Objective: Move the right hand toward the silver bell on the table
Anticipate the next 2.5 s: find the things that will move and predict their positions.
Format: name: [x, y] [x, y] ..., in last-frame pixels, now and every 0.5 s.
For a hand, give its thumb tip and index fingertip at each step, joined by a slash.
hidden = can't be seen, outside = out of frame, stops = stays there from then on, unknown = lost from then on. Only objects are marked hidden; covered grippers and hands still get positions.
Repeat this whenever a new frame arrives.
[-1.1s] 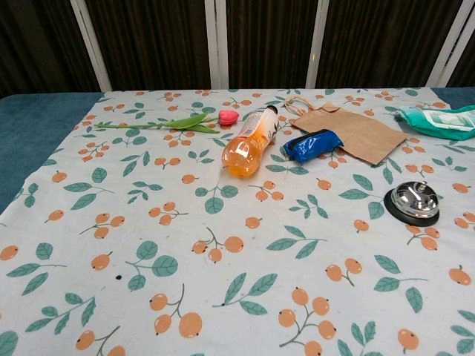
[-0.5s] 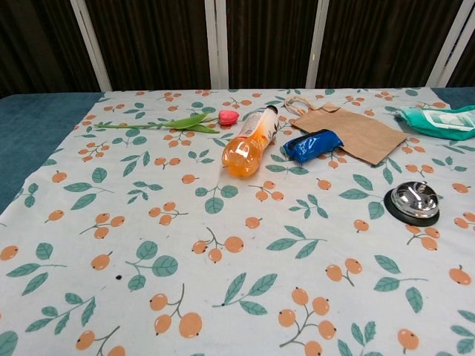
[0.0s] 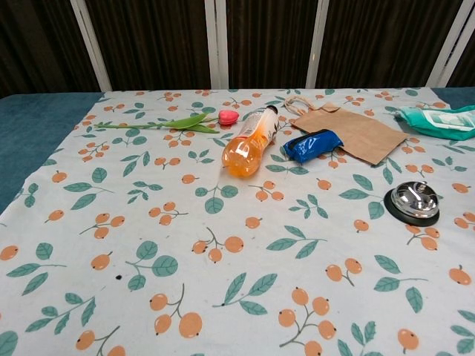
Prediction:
right robot hand with orange fingertip: outside [474, 100]/[441, 68] [430, 145]/[395, 112] [402, 176]/[370, 144] [383, 190]/[353, 160] [390, 153]/[358, 119]

